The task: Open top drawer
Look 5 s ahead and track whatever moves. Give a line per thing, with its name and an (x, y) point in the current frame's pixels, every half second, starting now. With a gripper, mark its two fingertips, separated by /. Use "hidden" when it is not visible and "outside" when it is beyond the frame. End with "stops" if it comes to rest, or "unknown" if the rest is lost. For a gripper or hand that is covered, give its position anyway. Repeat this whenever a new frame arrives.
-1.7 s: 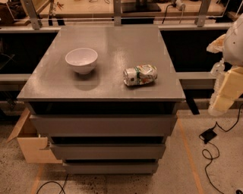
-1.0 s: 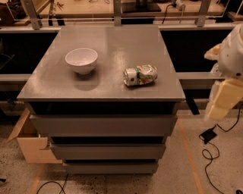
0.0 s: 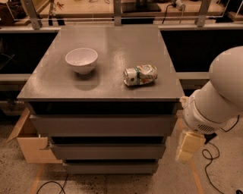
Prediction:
robot gripper with yellow fingers: (181, 99)/(181, 160) (177, 104)/(177, 164) (167, 107)/(167, 165) (153, 111)/(153, 165) (147, 111)/(147, 163) (145, 109)/(145, 160) (144, 108)/(144, 157) (138, 107)/(138, 154) (134, 106)/(134, 151) (134, 111)/(133, 145) (134, 115)/(132, 139)

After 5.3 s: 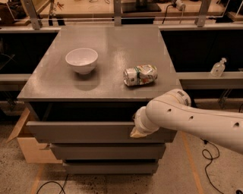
gray top drawer: (103, 126) (103, 127) (102, 129) (102, 129) (102, 128) (103, 127) (103, 127) (103, 127) (103, 128) (102, 130) (102, 132)
robot gripper with yellow fingers: (134, 118)/(132, 136) (134, 119)/(132, 138) (135, 122)/(133, 140) (136, 122)/(135, 144) (138, 114)/(137, 148) (139, 108)/(138, 153) (140, 108)/(140, 157) (144, 116)/(144, 159) (147, 120)/(145, 156) (148, 124)/(145, 147) (148, 130)/(147, 147)

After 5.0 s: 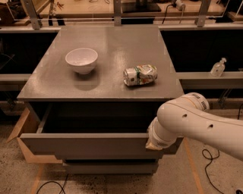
gray top drawer: (102, 132) (101, 135) (101, 136) (101, 136) (101, 136) (101, 136) (101, 136) (101, 140) (100, 146) stops
robot gripper with yellow fingers: (148, 130)/(147, 147) (149, 137)/(148, 153) (150, 139)/(148, 156) (149, 135)/(147, 159) (151, 128)/(149, 167) (153, 125)/(151, 172) (154, 138)/(151, 166) (156, 145)/(153, 166) (160, 157)/(156, 178) (160, 157)/(156, 178) (163, 151)/(159, 182)

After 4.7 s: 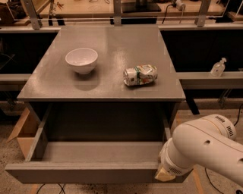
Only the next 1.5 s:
robot gripper with yellow fingers: (160, 157)/(156, 178) (165, 148)/(160, 184) (170, 140)/(164, 190) (174, 134)/(166, 192)

